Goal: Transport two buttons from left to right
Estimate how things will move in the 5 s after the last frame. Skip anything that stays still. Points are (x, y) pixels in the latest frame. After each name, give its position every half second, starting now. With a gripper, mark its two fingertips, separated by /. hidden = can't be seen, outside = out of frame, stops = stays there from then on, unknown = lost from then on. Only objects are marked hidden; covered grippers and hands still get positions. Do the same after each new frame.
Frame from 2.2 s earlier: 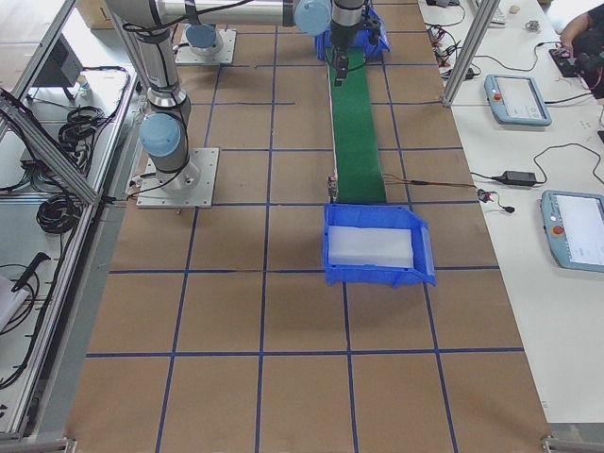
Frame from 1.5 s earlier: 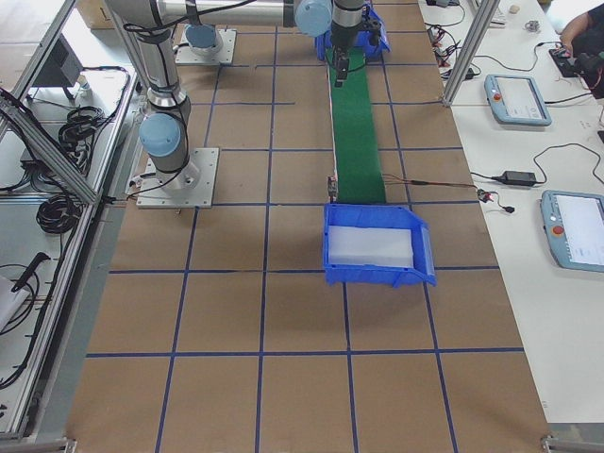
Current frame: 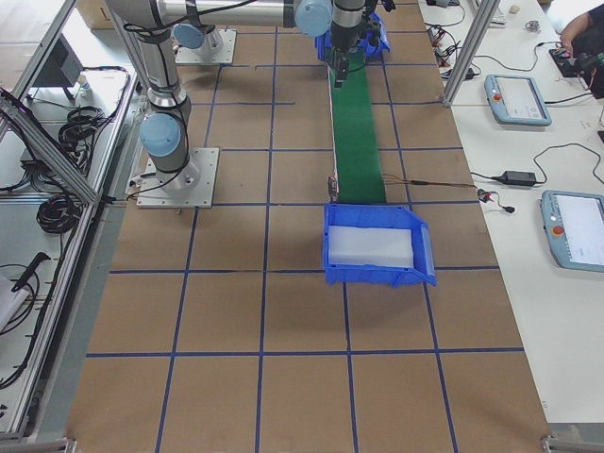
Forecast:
yellow push button: hidden (353, 54) (353, 55) (353, 56) (353, 58) (353, 60) (353, 63) (353, 65) (354, 67) stops

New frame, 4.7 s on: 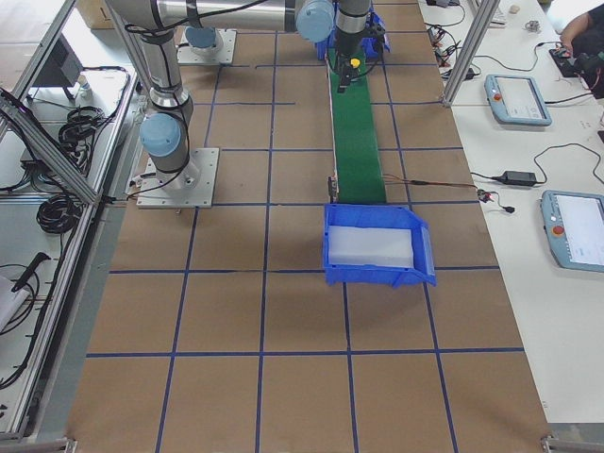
robot gripper: (341, 93)/(340, 77) (341, 94)/(340, 79) (341, 96)/(340, 81) (345, 103)/(339, 86) (351, 114)/(339, 95) (361, 124)/(342, 106) (374, 133)/(349, 121) (385, 143)/(356, 138) (391, 151)/(360, 151) (390, 154)/(360, 156) (388, 153)/(358, 156)

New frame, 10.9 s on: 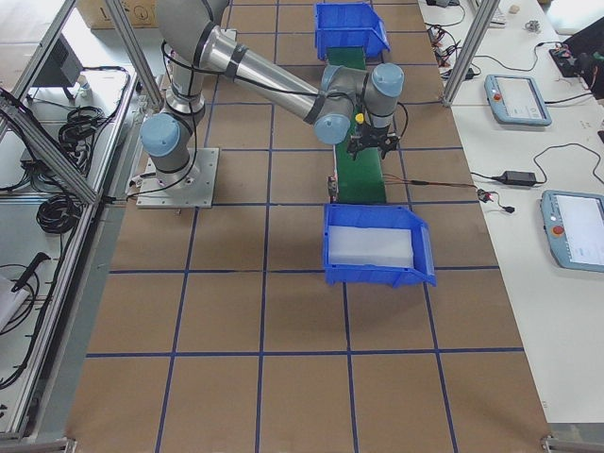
yellow push button: (360, 125) (360, 127) (360, 129) (361, 132) (361, 135) (361, 139) (362, 142) (362, 146) (362, 150) (363, 153) (364, 155)

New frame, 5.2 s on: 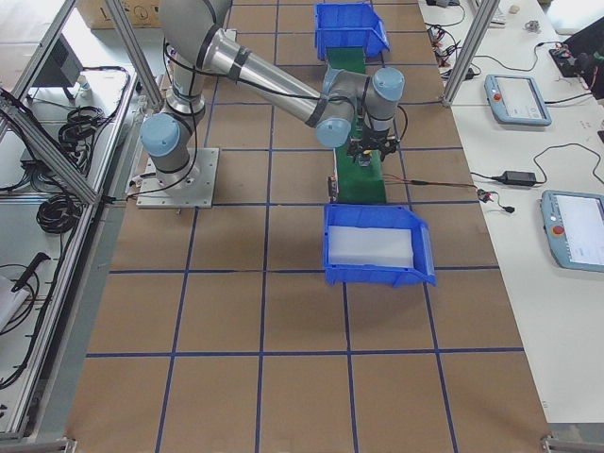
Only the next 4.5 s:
yellow push button: (364, 157) (365, 159) (366, 160) (366, 162) (373, 169) (380, 175) (378, 208) (375, 246) (375, 249) (375, 251)
robot gripper: (382, 161)/(354, 163) (381, 162)/(354, 164) (380, 163)/(355, 165) (379, 163)/(355, 165) (384, 169)/(363, 170) (389, 175)/(372, 175) (386, 208)/(370, 208) (382, 246)/(366, 246) (385, 246)/(362, 248) (387, 246)/(359, 249)

